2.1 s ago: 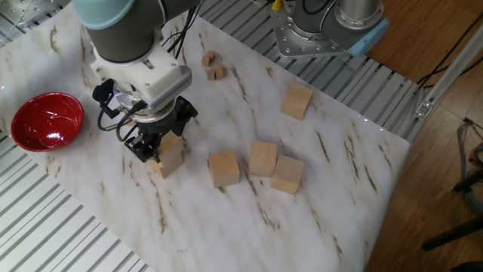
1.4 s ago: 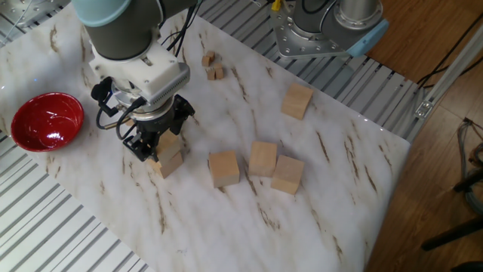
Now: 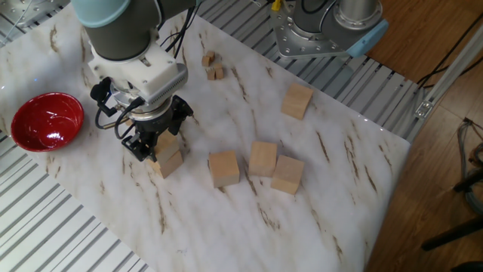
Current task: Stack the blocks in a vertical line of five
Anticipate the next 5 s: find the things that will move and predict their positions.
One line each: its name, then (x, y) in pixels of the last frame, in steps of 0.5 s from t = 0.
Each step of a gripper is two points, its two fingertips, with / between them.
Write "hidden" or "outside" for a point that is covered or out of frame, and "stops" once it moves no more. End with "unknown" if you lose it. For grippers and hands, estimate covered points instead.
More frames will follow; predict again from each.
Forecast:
gripper: (174, 142)/(160, 155) (175, 142)/(161, 155) (176, 142)/(161, 157) (176, 140)/(158, 158) (176, 138)/(154, 159) (177, 138)/(154, 159) (177, 137)/(155, 159) (180, 137)/(157, 159) (181, 135)/(153, 161) stops

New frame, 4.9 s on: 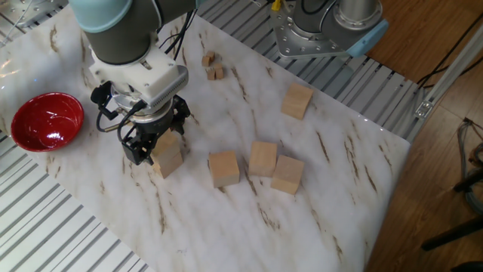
gripper: (181, 133)/(152, 161) (184, 131)/(154, 159) (189, 130)/(159, 158) (208, 142)/(176, 168) (219, 158)/(188, 184) (227, 170)/(193, 192) (235, 169)/(197, 186) (238, 165)/(200, 180) (238, 164)/(201, 179) (239, 162)/(202, 176) (241, 160)/(204, 175)

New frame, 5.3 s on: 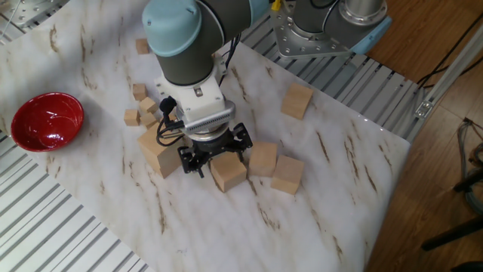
large wooden cube: (228, 171) (228, 171) (228, 171) (228, 171) (229, 171) (230, 171) (226, 166) (219, 155) (211, 143) (195, 125) (181, 112)
gripper: (241, 159)/(205, 174) (241, 155)/(205, 170) (247, 151)/(211, 168) (248, 155)/(214, 171) (245, 161)/(217, 174) (243, 165)/(219, 174) (242, 162)/(218, 171) (233, 150)/(208, 160) (224, 135)/(198, 148) (205, 113)/(181, 127) (190, 94)/(164, 112)

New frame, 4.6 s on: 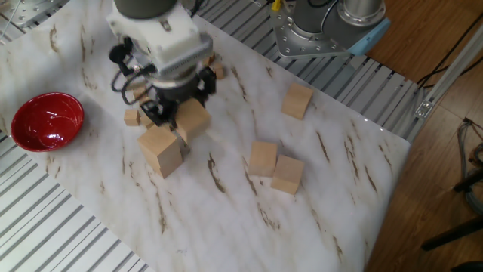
large wooden cube: (191, 121) (180, 114) (175, 125) stops
gripper: (203, 110)/(178, 125) (191, 93)/(163, 112) (191, 89)/(164, 105) (191, 88)/(162, 105) (189, 89)/(159, 109) (174, 92)/(146, 112) (165, 103)/(137, 123) (163, 111)/(135, 132) (172, 114)/(141, 136) (178, 115)/(146, 135) (185, 115)/(155, 134)

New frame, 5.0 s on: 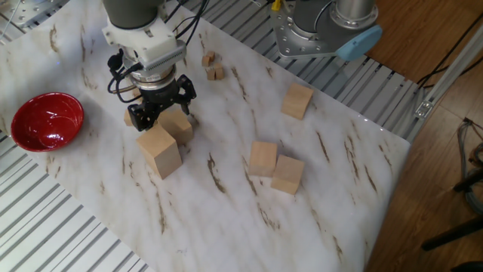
large wooden cube: (174, 127) (174, 127) (174, 127) (172, 124) (172, 121) (175, 111) (178, 101) (180, 90) (181, 89) (170, 103) (162, 120)
gripper: (186, 114)/(157, 133) (186, 115)/(157, 133) (180, 124)/(164, 134) (178, 121)/(164, 129) (178, 115)/(165, 123) (181, 107)/(167, 114) (185, 96)/(169, 104) (187, 85)/(171, 92) (188, 80)/(172, 87) (175, 97)/(160, 105) (165, 113)/(150, 122)

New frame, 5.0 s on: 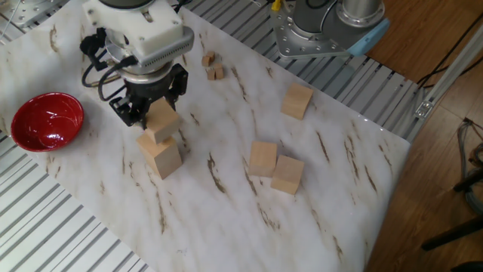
large wooden cube: (162, 120) (165, 123) (166, 123) (167, 122) (160, 123) (155, 128) (152, 136) (158, 139) (158, 136) (156, 131) (154, 128)
gripper: (165, 113)/(150, 122) (171, 115)/(155, 126) (174, 116)/(156, 126) (173, 114)/(154, 124) (166, 114)/(148, 123) (160, 119)/(143, 130) (157, 128)/(140, 141) (164, 132)/(147, 145) (164, 127)/(148, 140) (159, 121)/(142, 134) (160, 119)/(142, 132)

